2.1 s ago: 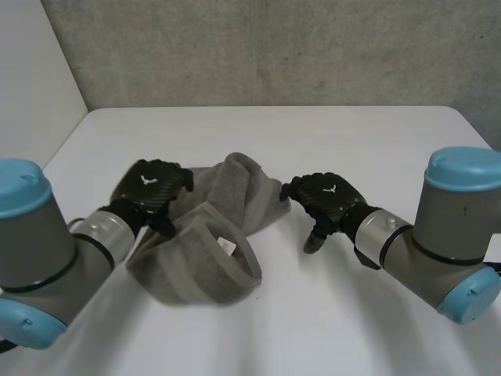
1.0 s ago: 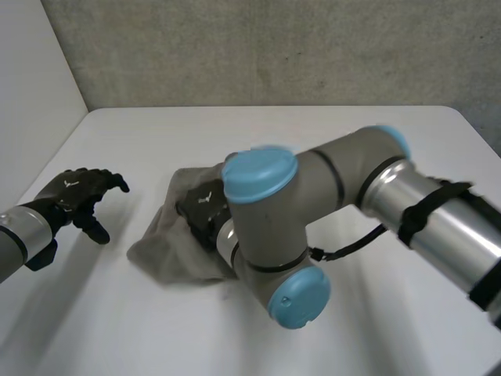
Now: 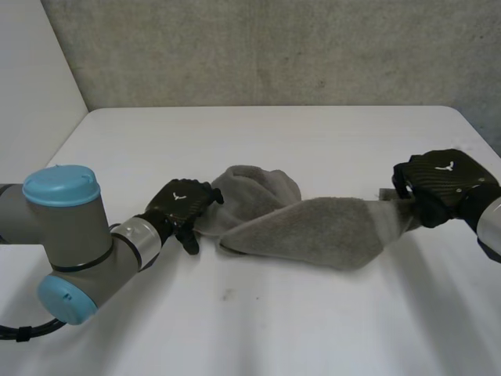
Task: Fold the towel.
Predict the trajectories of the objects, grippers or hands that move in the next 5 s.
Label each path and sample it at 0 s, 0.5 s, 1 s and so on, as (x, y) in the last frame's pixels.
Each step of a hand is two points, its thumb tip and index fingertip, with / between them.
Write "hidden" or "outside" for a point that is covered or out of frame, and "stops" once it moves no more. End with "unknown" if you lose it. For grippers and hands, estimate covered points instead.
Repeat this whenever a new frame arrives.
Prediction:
gray towel: (301, 221) (305, 219) (293, 211) (262, 201) (260, 166) (268, 195) (277, 228) (289, 230) (305, 224) stops
left robot hand: (193, 251)/(222, 201) (216, 244)/(237, 211) (197, 202)/(214, 182) (184, 154)/(205, 132) (186, 159)/(202, 145) (204, 236)/(223, 217) (222, 271)/(243, 247) (231, 254)/(251, 230) (239, 236)/(276, 162) (195, 259)/(229, 197) (170, 228)/(199, 182)
right robot hand: (423, 222)/(404, 197) (428, 216)/(406, 192) (426, 186)/(403, 163) (397, 148)/(376, 127) (369, 133)/(349, 115) (380, 192)/(357, 173) (397, 228)/(374, 208) (413, 220)/(390, 199) (438, 201)/(419, 179) (443, 203)/(425, 182) (457, 192)/(435, 172)

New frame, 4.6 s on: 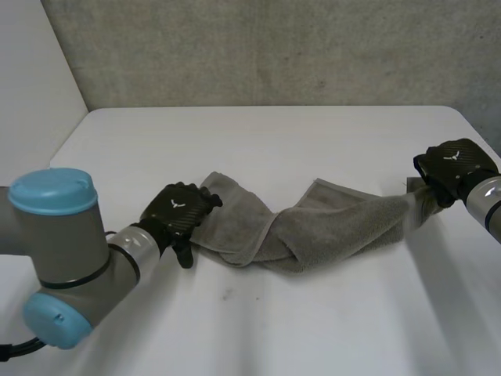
gray towel: (309, 225) (304, 222) (299, 218) (291, 210) (271, 179) (267, 178) (296, 221) (312, 242) (313, 243) (318, 217) (290, 174)
left robot hand: (186, 264)/(219, 204) (166, 219)/(194, 176) (146, 175)/(169, 149) (145, 135)/(162, 121) (149, 105)/(162, 96) (153, 190)/(167, 181) (145, 232)/(161, 217) (137, 230)/(154, 211) (137, 227)/(154, 208) (128, 204)/(145, 185) (87, 125)/(108, 105)
right robot hand: (444, 204)/(426, 183) (460, 190)/(438, 169) (476, 176)/(449, 155) (447, 145)/(422, 125) (392, 120)/(375, 100) (386, 202)/(363, 180) (432, 301)/(373, 258) (413, 280)/(354, 232) (359, 214)/(329, 186) (387, 167)/(364, 151) (463, 92)/(434, 70)

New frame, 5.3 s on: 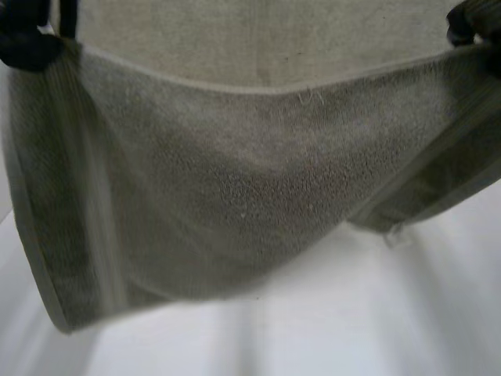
gray towel: (239, 166) (258, 78) (261, 119) (260, 173) (262, 172) (266, 181) (281, 210) (287, 222) stops
left robot hand: (45, 60)/(67, 40) outside (131, 206)/(143, 194) (127, 214)/(140, 201) (125, 218)/(138, 204) (125, 230)/(142, 209) (121, 246)/(150, 208) (122, 272)/(159, 218) (123, 283)/(156, 232) (123, 280)/(151, 239) (130, 265)/(149, 244)
right robot hand: (493, 69)/(461, 44) outside (373, 204)/(351, 185) (386, 218)/(370, 196) (410, 214)/(401, 190) (430, 207)/(414, 189) (458, 240)/(429, 222) (466, 243)/(434, 224) (461, 239)/(432, 218) (460, 242)/(431, 220) (461, 244)/(432, 223)

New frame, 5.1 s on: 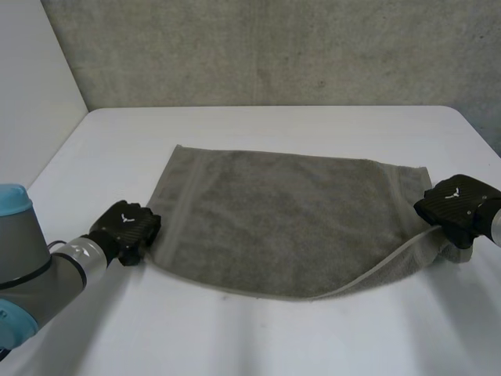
gray towel: (289, 222) (291, 219) (289, 239) (291, 220) (286, 204) (286, 205) (286, 205) (304, 206) (310, 208) (297, 211) (288, 214)
left robot hand: (132, 261)/(148, 245) (114, 262)/(137, 243) (86, 280)/(112, 254) (144, 195)/(159, 183) (147, 180)/(157, 167) (157, 192)/(173, 140) (146, 201)/(164, 136) (149, 217)/(167, 149) (149, 227)/(167, 156) stops
right robot hand: (461, 244)/(432, 223) (475, 246)/(447, 224) (499, 262)/(484, 242) (444, 188)/(423, 175) (416, 173)/(400, 155) (410, 177)/(386, 135) (437, 187)/(408, 136) (468, 198)/(447, 165) (420, 202)/(401, 179) (251, 193)/(229, 172) (319, 215)/(279, 163)

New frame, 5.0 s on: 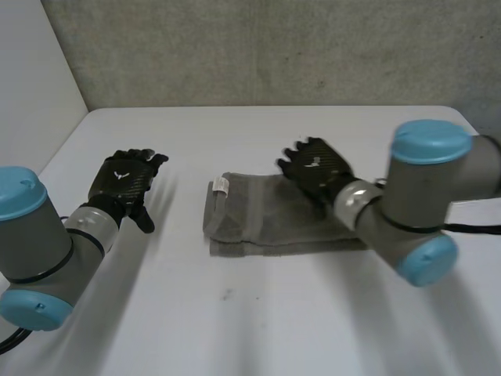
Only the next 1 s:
gray towel: (288, 214) (289, 214) (252, 213)
left robot hand: (149, 230)/(167, 158) (154, 228)/(172, 156) (149, 195)/(162, 117)
right robot hand: (319, 215)/(279, 163) (349, 238)/(324, 214) (233, 258)/(188, 230)

